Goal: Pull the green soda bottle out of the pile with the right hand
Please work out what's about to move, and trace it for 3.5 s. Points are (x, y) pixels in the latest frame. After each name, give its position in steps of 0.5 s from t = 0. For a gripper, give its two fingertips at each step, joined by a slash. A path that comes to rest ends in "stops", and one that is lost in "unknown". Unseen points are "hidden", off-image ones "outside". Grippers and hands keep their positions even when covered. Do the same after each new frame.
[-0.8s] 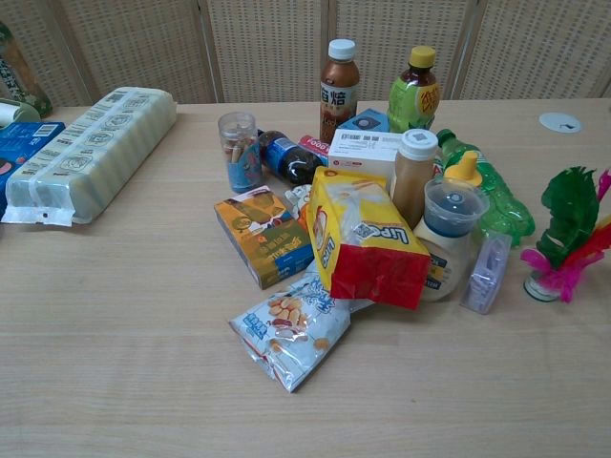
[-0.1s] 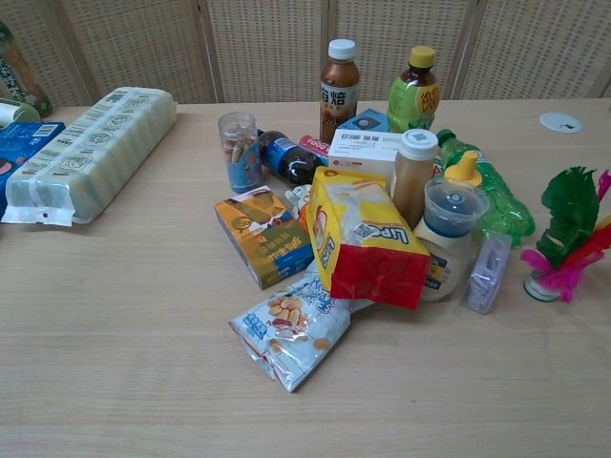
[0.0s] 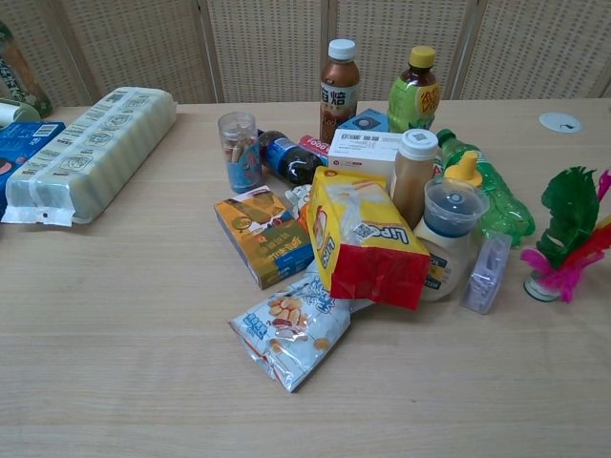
green soda bottle: (488, 192) (488, 192) (488, 192) (488, 192) (485, 190) (506, 198) (537, 210) (577, 216)
colorful feather shuttlecock: (572, 236) (572, 236) (572, 236) (571, 235) (558, 228) (581, 192) (607, 157) hidden
robot gripper: outside outside outside (574, 248)/(592, 207) (523, 252)/(551, 201) (536, 223)/(566, 180) (561, 194)/(592, 160) outside

